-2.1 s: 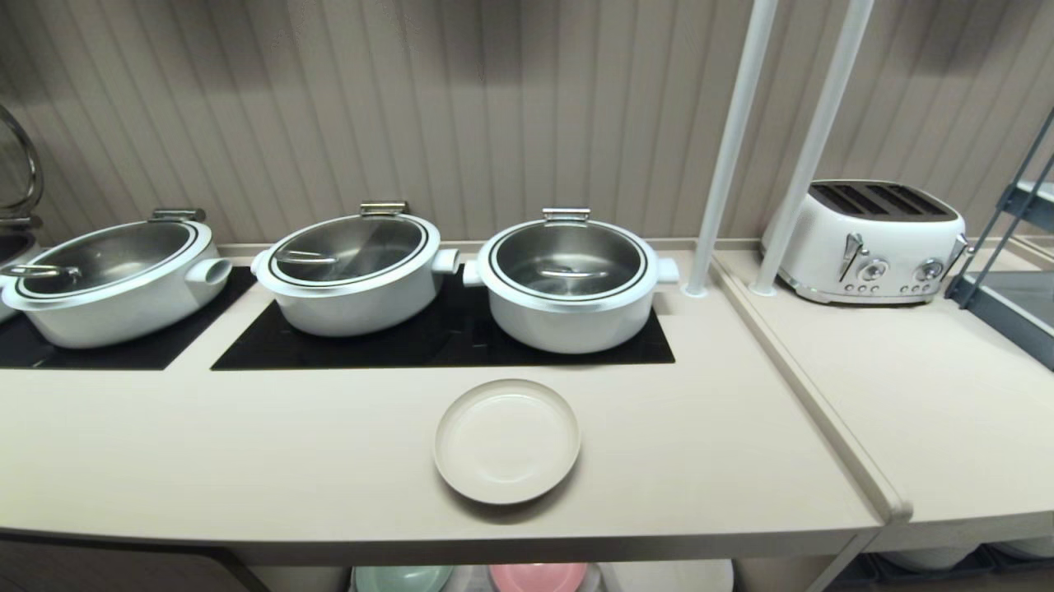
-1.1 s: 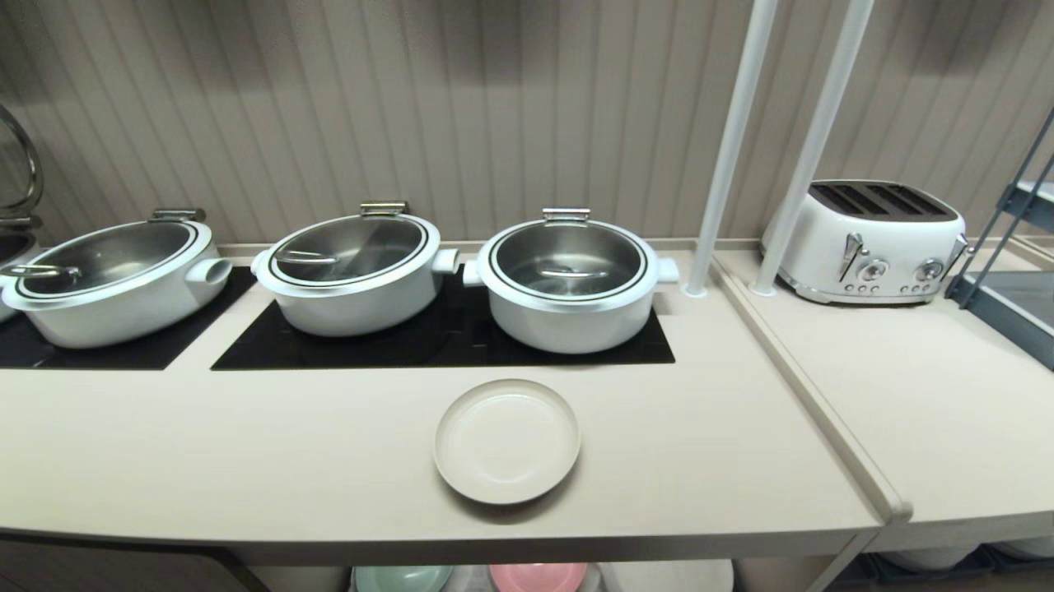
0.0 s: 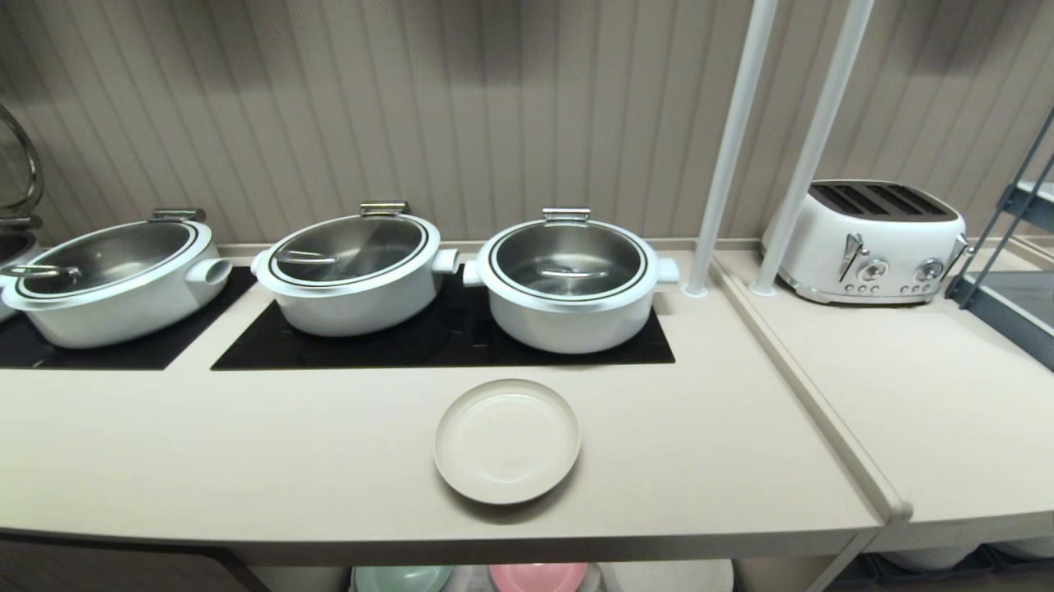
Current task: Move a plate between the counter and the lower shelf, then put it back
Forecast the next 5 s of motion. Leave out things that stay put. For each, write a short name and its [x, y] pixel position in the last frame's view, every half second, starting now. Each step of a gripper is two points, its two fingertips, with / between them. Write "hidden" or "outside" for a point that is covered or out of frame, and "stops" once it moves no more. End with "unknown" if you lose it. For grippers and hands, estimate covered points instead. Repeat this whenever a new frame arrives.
beige plate: [507, 441] [506, 441] [494, 439] [420, 438] [358, 438] stops
robot's left gripper: outside outside outside outside outside outside outside outside [50, 499]/[53, 498] [130, 491]/[134, 490] [197, 489]/[200, 487]

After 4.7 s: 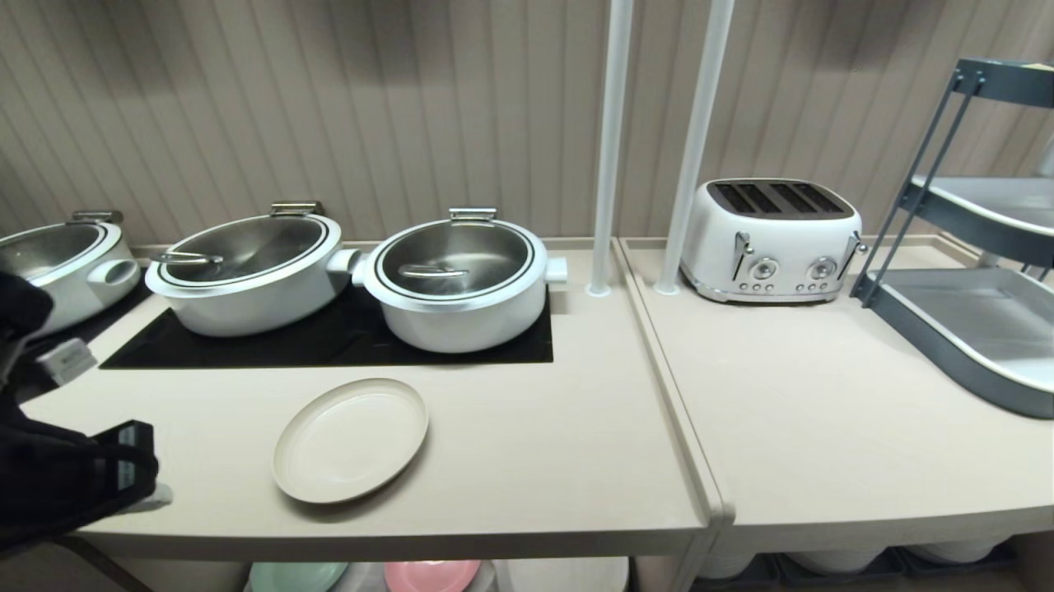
robot's left gripper: [160, 500]/[164, 498] [220, 482]/[223, 481] [241, 469]/[243, 468] [257, 472]/[262, 470] [229, 480]/[289, 460] [218, 458]/[298, 431] [202, 464]/[288, 436] [219, 470]/[303, 442] [234, 476]/[315, 449] [243, 472]/[321, 444] [245, 471]/[322, 444]

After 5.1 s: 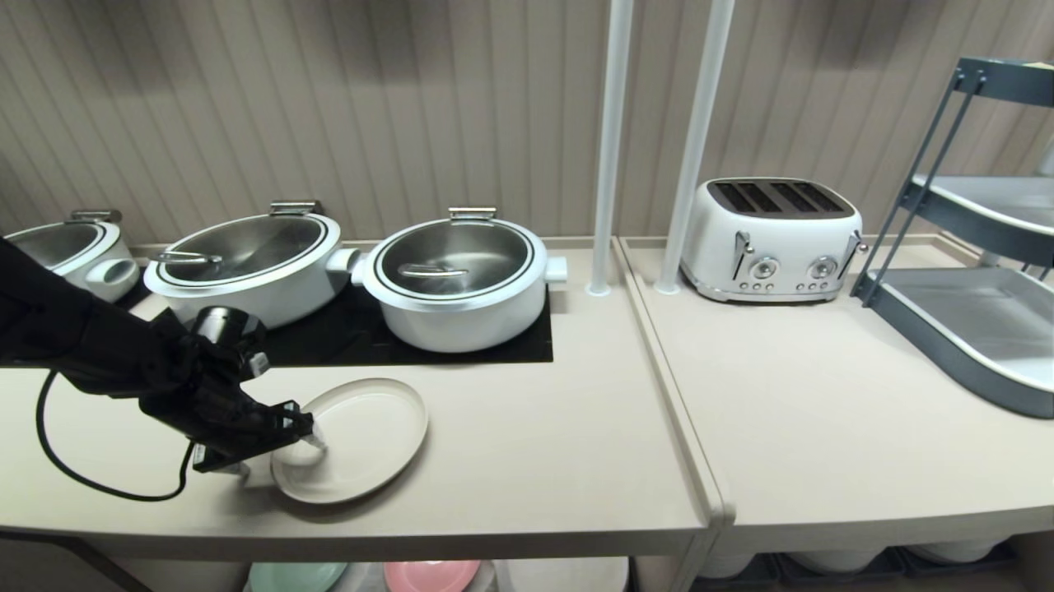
beige plate: [351, 441] [351, 441] [353, 437] [354, 435] [350, 446] [342, 468] [336, 492] [332, 521] [322, 556] [319, 576] [319, 590]
robot's left gripper: [244, 471]/[322, 444] [255, 469]/[311, 449] [280, 460]/[286, 457] [279, 458]/[285, 456] [274, 458]/[280, 455] [258, 485]/[263, 483] [249, 507]/[255, 504] [238, 535]/[244, 532] [213, 576]/[219, 573] outside outside

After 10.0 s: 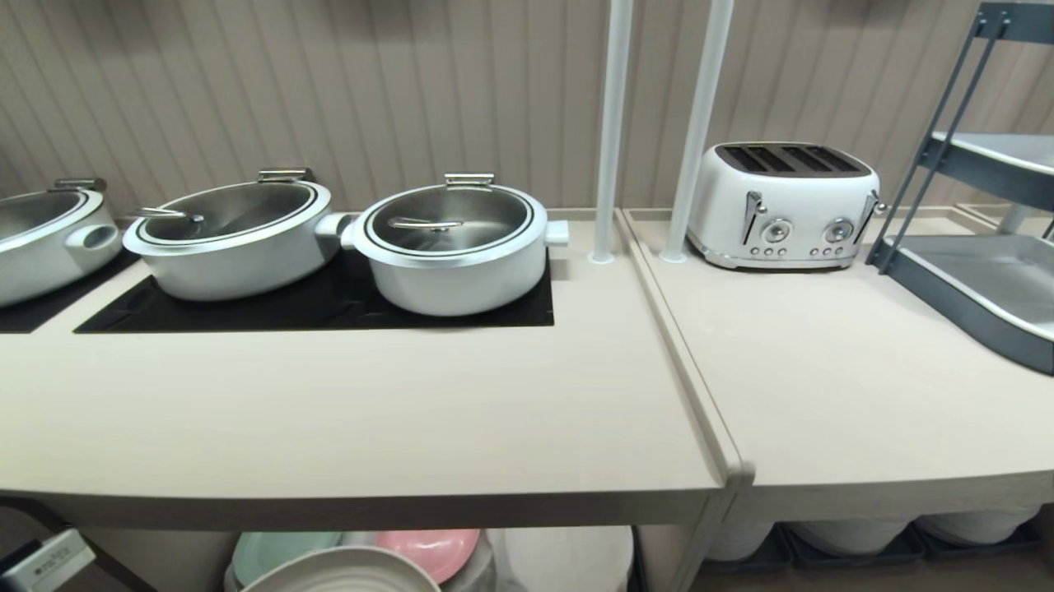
beige plate: [323, 590] [323, 590] [323, 590] [323, 590] [323, 590] [323, 590] [323, 590] [323, 590] [327, 590] [341, 590] [353, 588]

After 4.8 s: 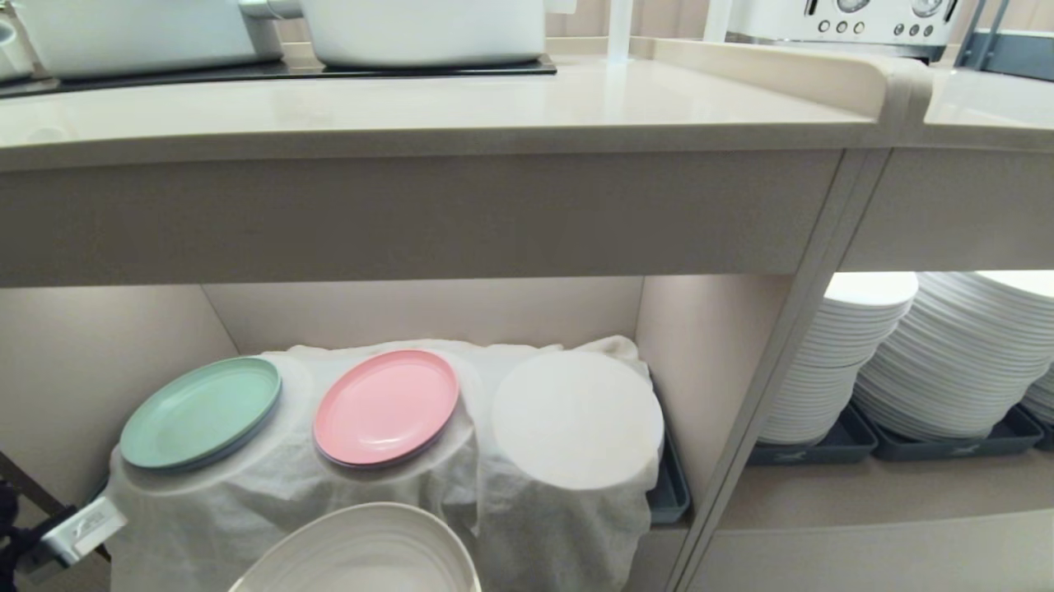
beige plate: [349, 590] [359, 582] [381, 567] [394, 558] [377, 566] [360, 580] [350, 590] stops

